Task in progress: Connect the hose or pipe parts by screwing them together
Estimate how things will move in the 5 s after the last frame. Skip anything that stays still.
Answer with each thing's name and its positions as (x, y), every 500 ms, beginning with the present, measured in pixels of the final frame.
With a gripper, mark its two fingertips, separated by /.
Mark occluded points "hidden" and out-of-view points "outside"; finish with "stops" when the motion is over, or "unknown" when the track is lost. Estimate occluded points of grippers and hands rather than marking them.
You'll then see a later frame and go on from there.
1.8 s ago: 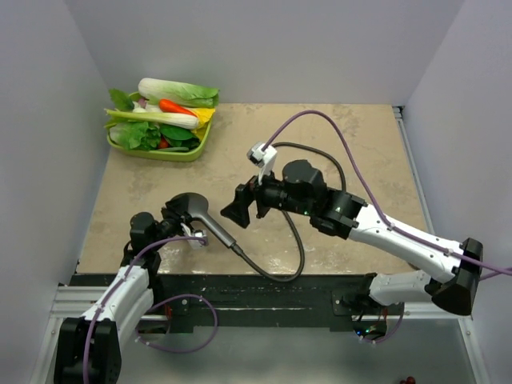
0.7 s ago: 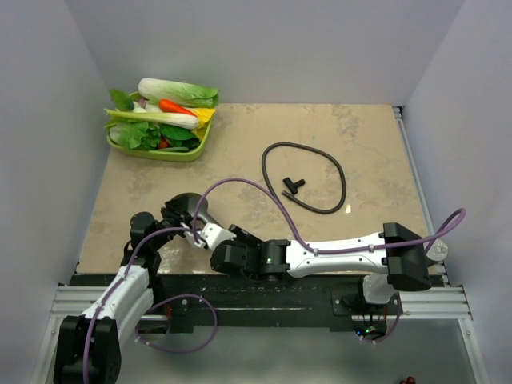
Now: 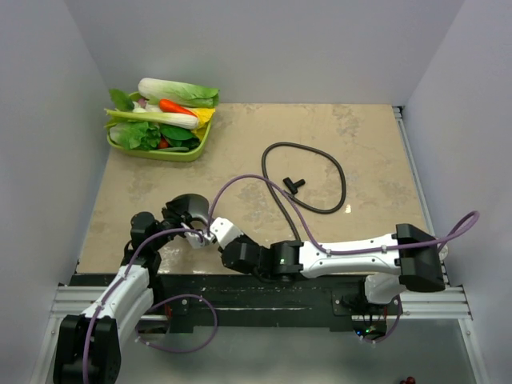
grey shower head: (200, 215) (200, 213) (200, 212) (199, 212) (199, 211) (199, 211) (199, 211) (198, 208) stops
robot's left gripper: (187, 197)/(189, 203) (186, 194)/(188, 200) (185, 194)/(187, 200) (186, 194)/(188, 200) (186, 192)/(188, 199) (186, 192)/(188, 198) (186, 192)/(188, 198) (185, 191)/(187, 198) (179, 186)/(182, 192) stops
robot's right gripper: (235, 250)/(238, 246) (236, 246)/(239, 242) (230, 250)/(232, 248) (233, 247)/(233, 248) (231, 223)/(251, 205) (237, 261)/(253, 236) (232, 255)/(243, 237) (232, 248)/(235, 243) (232, 240)/(236, 236) (230, 240)/(232, 239) (230, 240)/(231, 241)

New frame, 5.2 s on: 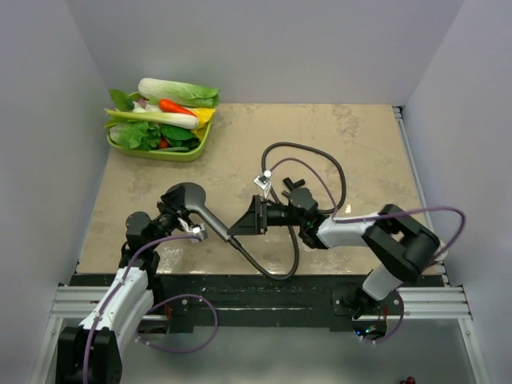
robot's right gripper: (227, 231)/(231, 231) (228, 239)/(250, 217) (232, 257)/(247, 233) (232, 247)/(236, 241) (235, 240)/(239, 235) (229, 241)/(232, 239) (230, 238)/(231, 240) (216, 206)/(234, 195) (233, 255)/(252, 231) (232, 246)/(241, 233) (233, 243)/(237, 238)

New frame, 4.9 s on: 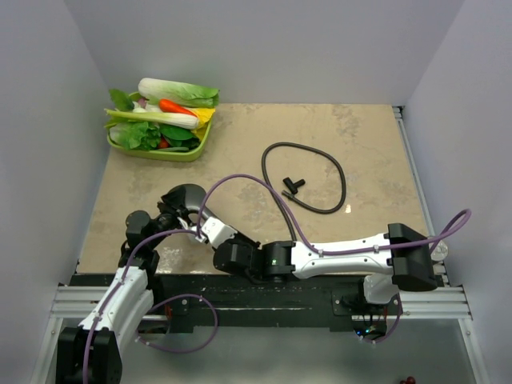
robot's right gripper: (233, 242)/(237, 237) (233, 241)/(237, 236) (229, 242)/(233, 239) (221, 243)/(222, 243) (212, 223)/(224, 217) (227, 249)/(246, 227) (230, 245)/(240, 232) (232, 241)/(236, 235) (230, 239)/(234, 235) (224, 246)/(227, 245) (221, 249)/(222, 252)

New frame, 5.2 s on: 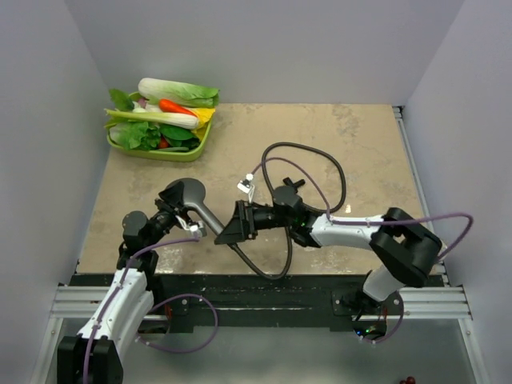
robot's right gripper: (215, 241)/(221, 239) (223, 247)/(240, 228) (226, 251)/(237, 236) (229, 244)/(234, 238) (226, 244)/(231, 239) (218, 250)/(221, 249) (217, 257)/(217, 259) (214, 231)/(227, 218) (227, 258)/(244, 234) (228, 251)/(236, 239) (228, 242)/(232, 236)

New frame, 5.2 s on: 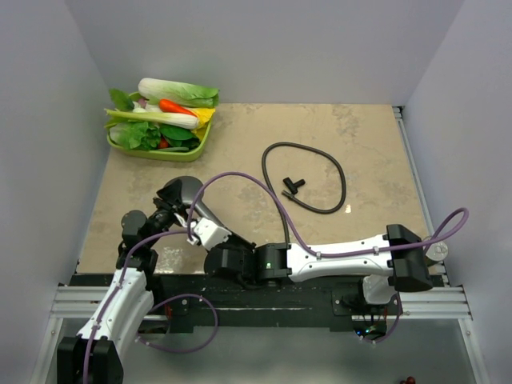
robot's right gripper: (228, 242)/(232, 236) (226, 242)/(231, 237) (227, 241)/(229, 238) (223, 248)/(223, 249) (217, 232)/(225, 222) (228, 246)/(246, 222) (225, 254)/(236, 236) (231, 240)/(235, 235) (229, 240)/(233, 235) (224, 245)/(226, 242) (226, 242)/(226, 243)

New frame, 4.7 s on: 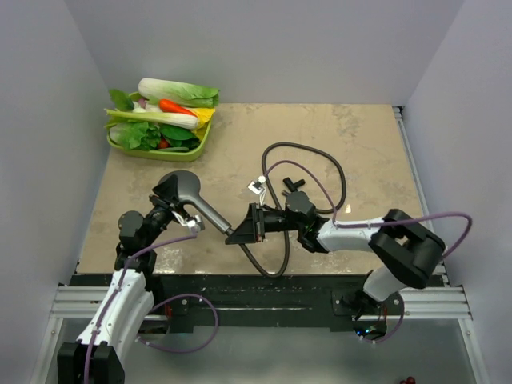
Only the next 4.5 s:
robot's right gripper: (226, 241)/(226, 240) (227, 235)/(229, 235) (218, 229)/(236, 207) (222, 255)/(235, 234) (231, 238)/(234, 232) (226, 241)/(231, 235) (221, 245)/(224, 242) (219, 246)/(219, 247) (215, 217)/(228, 203) (221, 259)/(239, 231)

